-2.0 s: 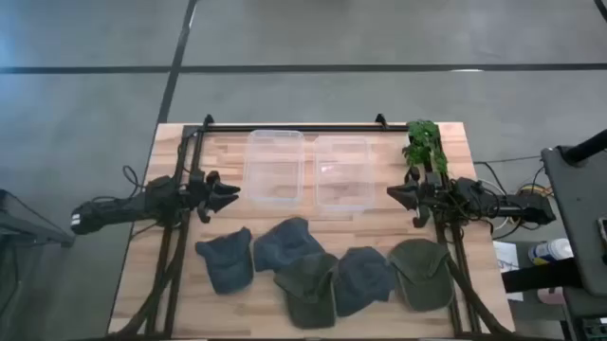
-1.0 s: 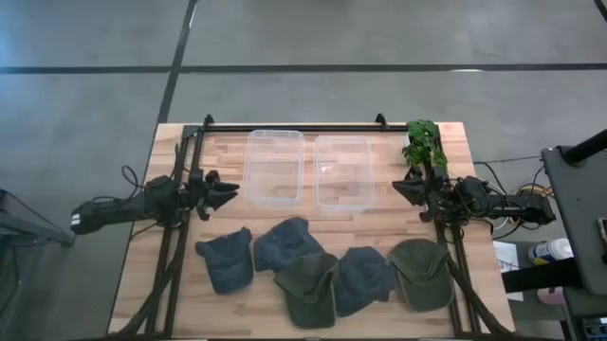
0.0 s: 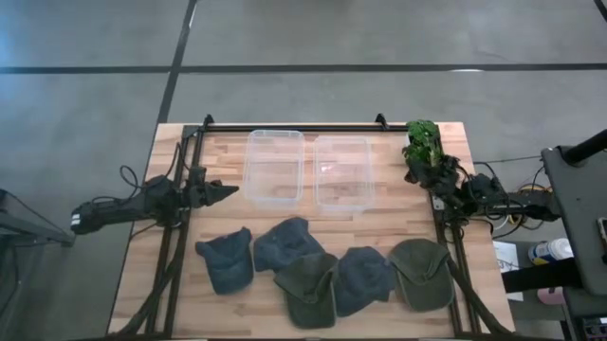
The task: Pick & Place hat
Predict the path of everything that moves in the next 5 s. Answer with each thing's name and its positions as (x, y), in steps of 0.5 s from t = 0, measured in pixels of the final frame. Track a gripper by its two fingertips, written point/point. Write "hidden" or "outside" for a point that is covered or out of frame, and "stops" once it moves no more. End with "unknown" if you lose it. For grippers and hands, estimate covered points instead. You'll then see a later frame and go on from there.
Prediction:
olive green cap: (307, 289) (307, 289) (307, 289) (307, 289) (307, 289) (307, 291) (306, 287) (305, 278) (303, 269) (342, 202) (342, 185)
robot's right gripper: (405, 161)/(404, 161) (364, 202)/(364, 202) (352, 274)/(353, 274) (343, 311)/(347, 309) (328, 311)/(339, 305) (318, 319)/(328, 314) (323, 318)/(333, 315) (323, 312)/(324, 312) (322, 290)/(322, 290) (359, 223)/(359, 223) (351, 194)/(351, 194)

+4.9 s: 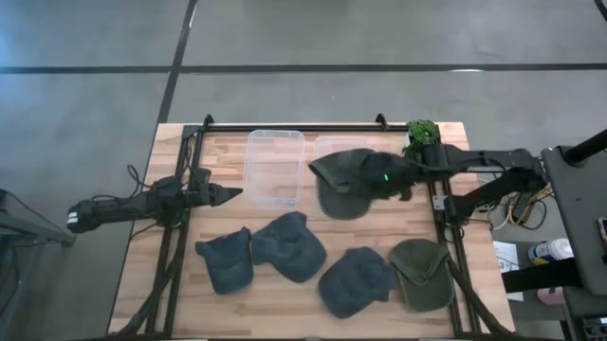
olive green cap: (342, 183) (341, 195) (342, 191) stops
olive green cap: (422, 273) (422, 273) (422, 273) (422, 273) (422, 273) (422, 273) (422, 273) (422, 273) (421, 272) (416, 272) (395, 266)
navy blue cap: (357, 281) (357, 281) (357, 281) (357, 281) (357, 281) (357, 281) (357, 281) (357, 281) (356, 280) (353, 279) (344, 279)
robot's right gripper: (360, 197)/(360, 197) (357, 206)/(357, 206) (357, 197)/(362, 199) (357, 183)/(366, 185) (371, 212)/(380, 210) (375, 284)/(385, 281) (402, 306)/(413, 302) (399, 304)/(410, 301) (406, 290)/(413, 288) (406, 291)/(407, 291) (389, 283)/(389, 283)

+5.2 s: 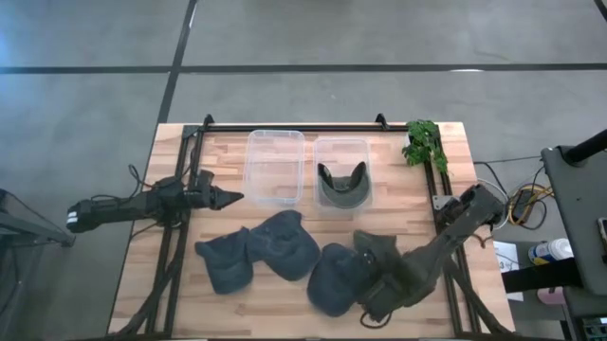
olive green cap: (343, 189) (342, 184) (339, 173) (343, 175) (351, 176) (356, 175) (356, 175) (356, 175) (357, 174) stops
olive green cap: (382, 260) (354, 224) (336, 170) (341, 153) (346, 152) (348, 153) (350, 155) (350, 161) (352, 159) (354, 155) (357, 152)
clear plastic bin: (342, 174) (341, 170) (340, 162) (342, 164) (349, 166) (353, 165) (354, 164) (355, 164) (357, 163) (359, 162) (361, 161)
robot's right gripper: (380, 279)/(381, 279) (347, 226)/(348, 226) (339, 191)/(340, 191) (337, 173)/(338, 173) (339, 176)/(340, 176) (333, 179)/(342, 176) (335, 181)/(344, 176) (344, 193)/(352, 188) (331, 180)/(340, 175) (330, 162)/(338, 158) (338, 166)/(342, 164)

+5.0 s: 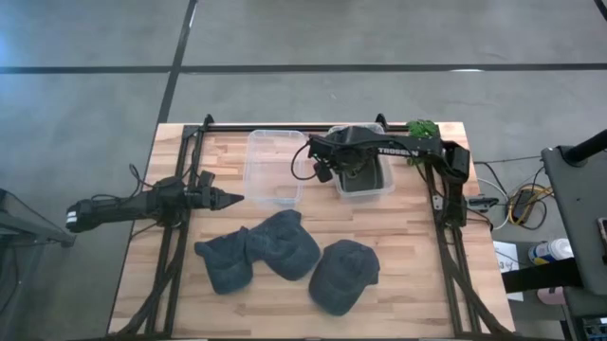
robot's right gripper: (338, 166)/(342, 164) (338, 169)/(346, 164) (358, 160)/(361, 151) (365, 157)/(366, 150) (370, 153)/(370, 150) (376, 145)/(376, 145) (383, 150)/(383, 148) (377, 157)/(379, 146) (345, 226)/(350, 217) (360, 264)/(367, 257) (366, 253)/(373, 248)

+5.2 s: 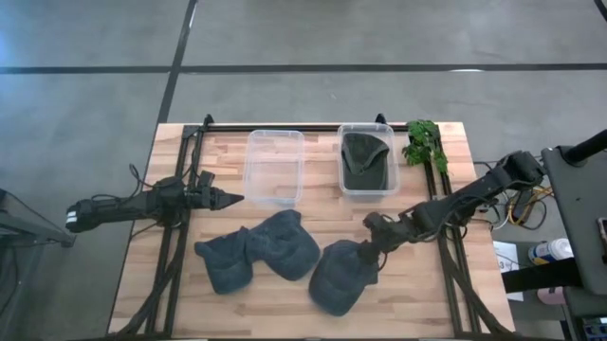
navy blue cap: (342, 276) (338, 280) (335, 285) (339, 278) (325, 240) (300, 189) (285, 167) (273, 179) (268, 192) (266, 199) (266, 199)
navy blue cap: (284, 244) (284, 244) (284, 244) (284, 244) (284, 244) (284, 244) (284, 244) (284, 244) (285, 254) (286, 260) (286, 260)
clear plastic bin: (274, 168) (274, 168) (274, 168) (274, 168) (274, 168) (274, 168) (274, 168) (274, 168) (269, 181) (267, 189) (267, 189)
robot's left gripper: (244, 199)/(243, 198) (244, 199)/(243, 198) (244, 199)/(243, 198) (244, 199)/(243, 198) (244, 198)/(243, 198) (230, 194)/(224, 193) (219, 186)/(211, 187) stops
robot's right gripper: (358, 256)/(364, 251) (352, 259)/(357, 255) (355, 269)/(356, 268) (346, 270)/(347, 269) (325, 238)/(325, 237) (292, 186)/(293, 185) (281, 149)/(282, 147) (268, 184)/(268, 183) (259, 208)/(259, 205) (261, 186)/(261, 186) (263, 197)/(265, 191)

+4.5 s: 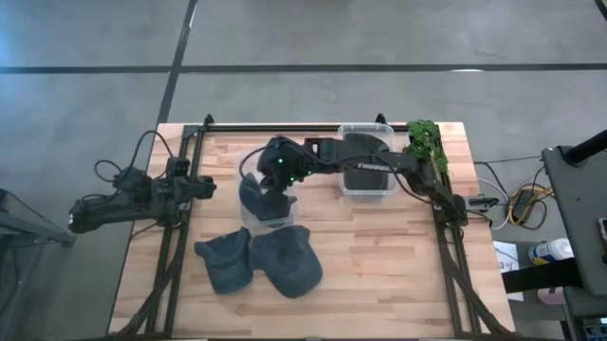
navy blue cap: (266, 199) (266, 199) (265, 199) (265, 200) (266, 197) (265, 184) (263, 191) (264, 200) stops
robot's left gripper: (220, 187)/(211, 187) (220, 187)/(212, 188) (221, 188)/(213, 188) (221, 188)/(213, 188) (221, 188)/(213, 188) (221, 188)/(213, 188) (221, 186)/(214, 187) (222, 185)/(214, 185) (226, 186)/(220, 186) (229, 223)/(227, 224) (231, 226)/(231, 228)
robot's right gripper: (261, 186)/(261, 186) (263, 197)/(265, 191) (261, 202)/(263, 191) (257, 207)/(261, 197) (258, 203)/(258, 203) (263, 164)/(263, 164) (262, 213)/(262, 213) (271, 219)/(271, 215) (273, 218)/(273, 208) (312, 248)/(312, 238) (333, 287)/(333, 276)

